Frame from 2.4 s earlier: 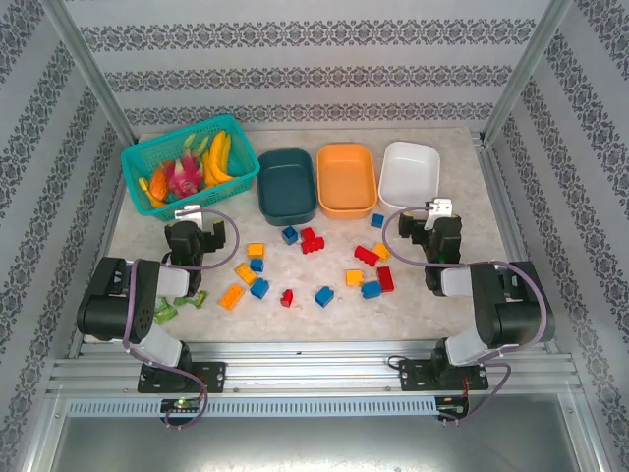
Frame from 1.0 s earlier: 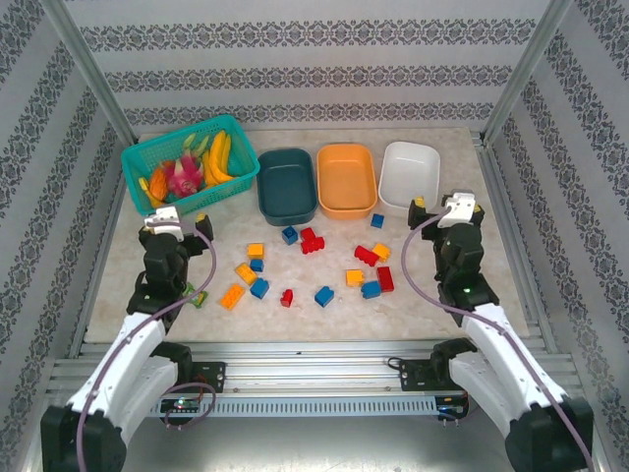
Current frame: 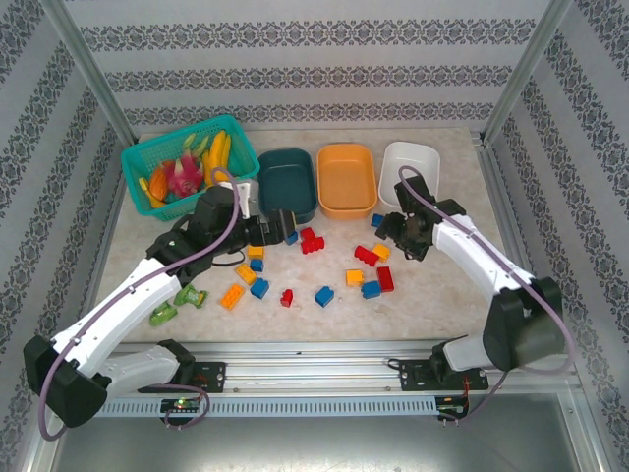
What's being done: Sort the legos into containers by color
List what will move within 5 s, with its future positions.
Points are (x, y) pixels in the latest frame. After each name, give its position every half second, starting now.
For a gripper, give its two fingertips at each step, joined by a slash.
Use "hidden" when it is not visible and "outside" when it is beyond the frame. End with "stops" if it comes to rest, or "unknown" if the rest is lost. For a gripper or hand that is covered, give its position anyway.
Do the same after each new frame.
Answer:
yellow square lego brick: (381, 252) (381, 252) (384, 251) (401, 204) (402, 189) stops
robot's left gripper: (260, 222)/(292, 220) (276, 230)/(307, 230) (277, 230)/(308, 230) (300, 196)/(332, 193) (319, 186)/(351, 182) (316, 190)/(349, 185) (289, 211)/(322, 206) (258, 250)/(289, 243) (263, 285)/(287, 283) (277, 297)/(296, 300) (284, 295)/(291, 297)
robot's right gripper: (385, 235)/(408, 250) (374, 247)/(394, 260) (378, 247)/(390, 255) (404, 180)/(417, 188) (398, 186)/(411, 193) (393, 177)/(414, 188) (387, 149)/(412, 160) (355, 228)/(380, 232) (348, 264)/(372, 265) (345, 278)/(367, 278) (346, 277)/(367, 278)

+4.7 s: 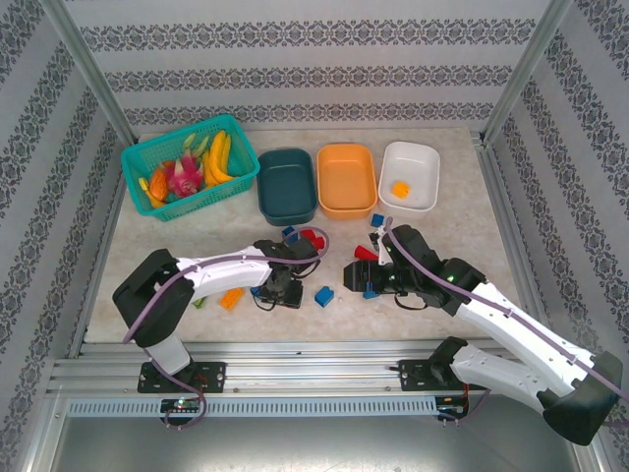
robot's left gripper: (278, 300)/(292, 303) (292, 273)/(300, 274) (289, 190)/(296, 189) (286, 197)/(295, 195) (283, 180)/(302, 176) (259, 182)/(280, 173) (243, 259)/(265, 252) (250, 257)/(271, 250) (249, 255)/(271, 249) (249, 246)/(271, 240) (249, 246)/(271, 240)
robot's right gripper: (346, 277)/(367, 278) (347, 267)/(368, 268) (347, 196)/(371, 207) (358, 188)/(381, 204) (368, 209)/(393, 222) (377, 244)/(403, 252) (372, 274)/(394, 283) (374, 240)/(395, 249) (370, 224)/(387, 229) (369, 221)/(382, 225) (372, 219)/(382, 222)

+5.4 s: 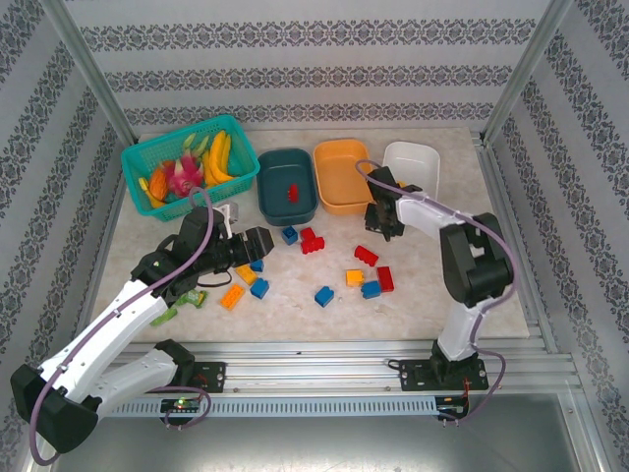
robot's left gripper: (250, 247)/(272, 240) (265, 222)/(288, 214) (271, 196)/(293, 185) (268, 196)/(290, 186) (249, 222)/(272, 212) (244, 250)/(265, 240) (283, 256)/(314, 246) (298, 253)/(329, 240) (299, 251)/(328, 243) (303, 249)/(323, 244) (302, 242)/(323, 237)
robot's right gripper: (374, 226)/(384, 228) (349, 187)/(359, 189) (341, 183)/(352, 186) (341, 158)/(362, 163) (334, 194)/(357, 195) (337, 250)/(360, 249) (344, 252)/(370, 251) (363, 257)/(389, 258) (368, 257)/(395, 258) stops

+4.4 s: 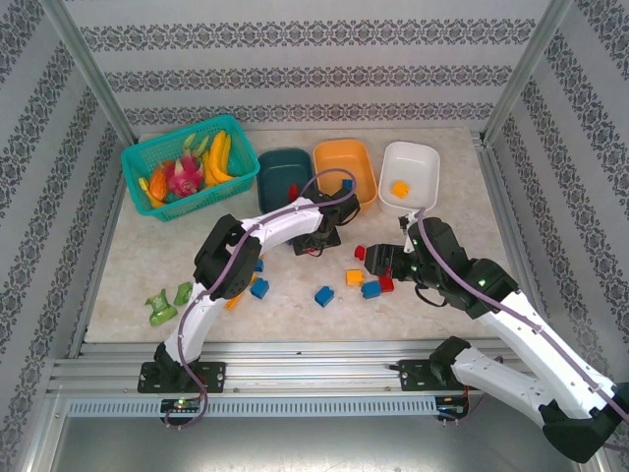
long red lego brick: (313, 246) (311, 244) (295, 216) (290, 204) (296, 210) (297, 210) (297, 210) (297, 210) (297, 210) hidden (297, 210)
yellow square lego brick: (355, 277) (355, 277) (355, 277) (355, 277) (355, 277) (355, 277) (355, 277) (355, 275) (355, 264) (401, 190) (400, 199)
robot's left gripper: (302, 249)/(324, 244) (302, 247)/(322, 242) (285, 199)/(306, 193) (280, 208)/(300, 205) (280, 209)/(306, 205) (265, 197)/(299, 190) (262, 269)/(295, 266) (267, 262)/(300, 259) (274, 254)/(306, 251) (321, 206)/(352, 200) (330, 201)/(360, 195)
robot's right gripper: (369, 255)/(396, 258) (369, 255)/(395, 257) (359, 233)/(385, 238) (352, 210)/(376, 219) (358, 218)/(383, 229) (350, 249)/(374, 254) (345, 270)/(368, 271) (346, 276)/(365, 276) (348, 264)/(362, 264) (399, 184)/(412, 188) (396, 196)/(409, 200)

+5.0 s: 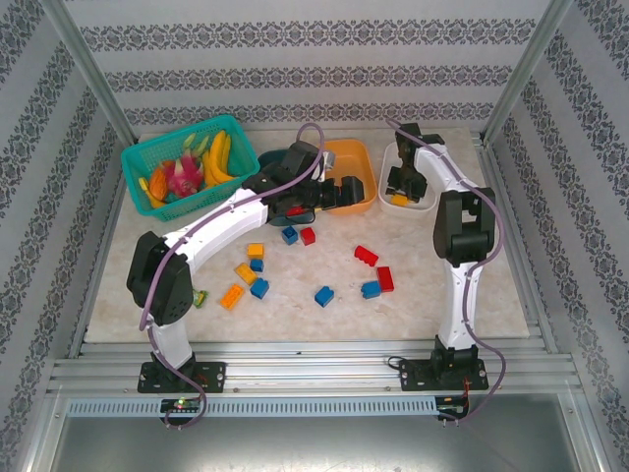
robot's left gripper: (330, 201)/(360, 195) (328, 202)/(358, 196) (292, 211)/(324, 206) (271, 241)/(300, 233) (252, 274)/(279, 264) (246, 300)/(271, 277) (254, 299)/(269, 280) (253, 295)/(263, 283) (288, 222)/(300, 213) (332, 188)/(346, 186) (334, 199)/(349, 197)
robot's right gripper: (396, 196)/(409, 200) (395, 188)/(415, 196) (378, 169)/(404, 175) (354, 236)/(380, 238) (343, 250)/(369, 251) (338, 255)/(364, 256) (333, 257)/(358, 258) (329, 256)/(353, 257) (363, 197)/(387, 207) (376, 181)/(399, 196) (378, 189)/(400, 204)

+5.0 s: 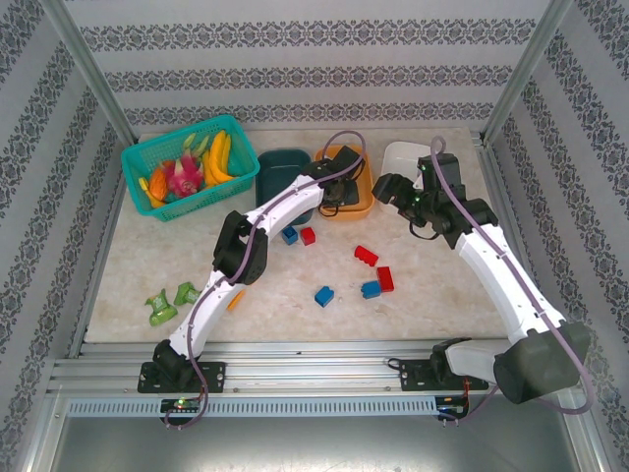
yellow square lego brick: hidden (255, 251) hidden hidden (255, 251) (255, 251) hidden hidden (416, 189) (417, 195) (417, 199)
robot's left gripper: (334, 199)/(349, 197) (334, 189)/(357, 184) (281, 199)/(309, 190) (215, 264)/(243, 254) (178, 291)/(206, 279) (175, 290)/(202, 280) (173, 291)/(200, 281) (220, 265)/(248, 258) (305, 220)/(332, 216) (336, 207)/(361, 203) (336, 206)/(362, 204)
robot's right gripper: (378, 189)/(400, 205) (381, 196)/(403, 211) (356, 231)/(383, 239) (311, 252)/(338, 251) (243, 265)/(271, 260) (242, 249)/(268, 249) (253, 251)/(267, 252) (288, 212)/(302, 213) (410, 189)/(422, 195) (415, 188)/(421, 197) (413, 185)/(418, 202)

